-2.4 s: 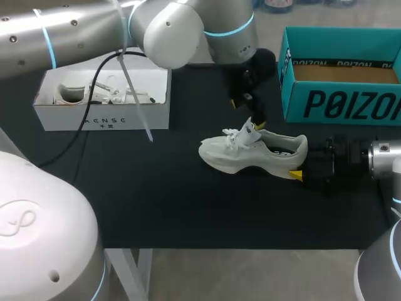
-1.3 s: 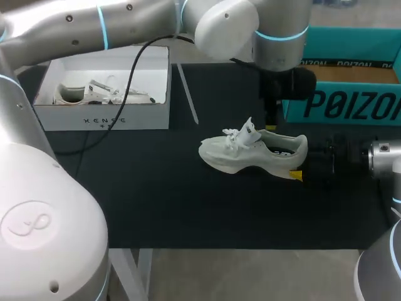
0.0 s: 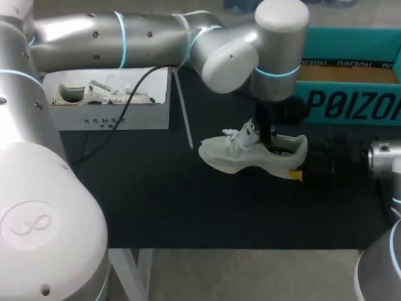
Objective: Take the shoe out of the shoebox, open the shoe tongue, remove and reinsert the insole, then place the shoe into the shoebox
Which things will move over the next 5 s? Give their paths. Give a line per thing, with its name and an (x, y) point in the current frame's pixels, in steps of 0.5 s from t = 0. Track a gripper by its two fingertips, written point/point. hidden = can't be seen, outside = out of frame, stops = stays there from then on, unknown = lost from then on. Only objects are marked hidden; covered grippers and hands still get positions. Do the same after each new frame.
blue insole: (254, 156) (254, 156) (254, 156) (254, 156) (255, 156) (255, 155) (256, 154) (257, 152) (261, 149) (269, 148) (275, 148)
robot's left gripper: (264, 144)/(264, 144) (266, 153)/(266, 153) (267, 151)/(266, 159) (266, 157)/(264, 165) (266, 160)/(266, 164) (269, 160)/(269, 160) (272, 152)/(271, 153) (270, 145)/(270, 145) (271, 142)/(271, 142) (281, 145)/(281, 145) (286, 146)/(285, 147)

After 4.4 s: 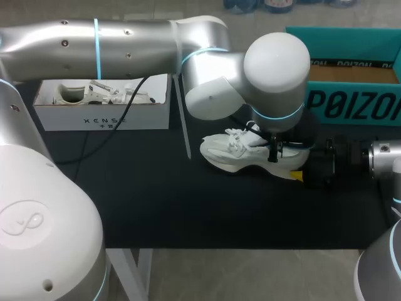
blue insole: (268, 147) (274, 148) (277, 148) (277, 148) (303, 135) (330, 123) (318, 111) (306, 107) (283, 93) (271, 79) (279, 64)
robot's left gripper: (276, 144)/(276, 145) (286, 146)/(286, 146) (283, 143)/(283, 151) (284, 140)/(285, 149) (296, 142)/(296, 143) (342, 120)/(342, 121) (318, 101)/(318, 102) (314, 101)/(314, 102) (276, 83)/(275, 83) (272, 57)/(271, 57) (277, 47)/(277, 47)

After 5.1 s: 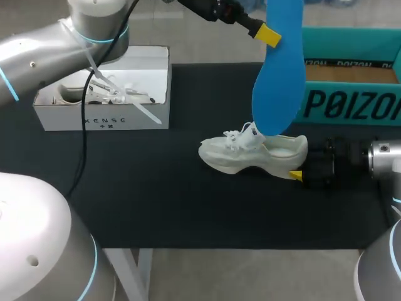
robot's right gripper: (290, 173)/(292, 152) (290, 175)/(292, 152) (308, 171)/(311, 147) (326, 159)/(330, 133) (333, 149)/(335, 121) (334, 134)/(332, 107) (327, 131)/(325, 104) (326, 130)/(324, 103) (326, 131)/(324, 103) (324, 131)/(323, 104) (298, 127)/(301, 101)

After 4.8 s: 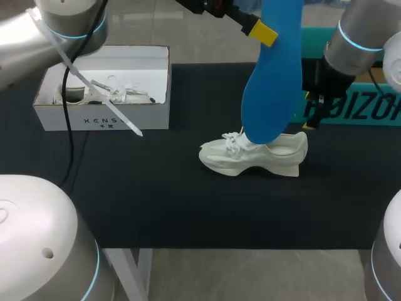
white sneaker: (254, 152) (254, 152) (254, 152) (254, 152) (254, 152) (263, 143) (269, 139) (276, 141) (288, 143) (291, 148) (287, 157)
robot's right gripper: (308, 128)/(310, 102) (288, 128)/(292, 104) (278, 139)/(282, 117) (276, 147)/(279, 126) (276, 143)/(276, 138) (284, 131)/(284, 130) (294, 124)/(294, 123) (296, 131)/(296, 130) (313, 143)/(314, 142) (310, 155)/(311, 155) (306, 170)/(307, 170)

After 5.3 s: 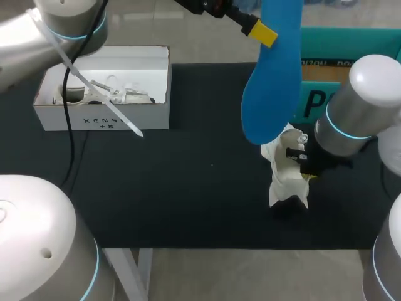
white sneaker: (285, 162) (280, 171) (278, 176) stops
robot's right gripper: (304, 175)/(306, 176) (299, 183)/(300, 183) (293, 168)/(312, 170) (304, 156)/(336, 162) (310, 148)/(340, 160) (309, 142)/(330, 162) (318, 133)/(329, 161) (316, 130)/(320, 161) (312, 124)/(311, 156) (275, 114)/(276, 144) (274, 109)/(274, 139)

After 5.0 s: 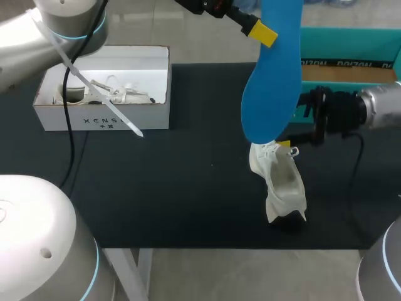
blue insole: (274, 61) (274, 61) (274, 61) (273, 69) (270, 86) (267, 104) (269, 114) (265, 124) (255, 136) (247, 147) (247, 149)
robot's left gripper: (272, 40)/(272, 41) (272, 40)/(272, 41) (272, 40)/(272, 41) (278, 59)/(278, 59) (272, 96)/(272, 98) (264, 106)/(264, 108) (263, 107)/(263, 109) (263, 125)/(263, 127) (247, 142)/(247, 143) (244, 144)/(244, 146) (244, 146)/(244, 148)

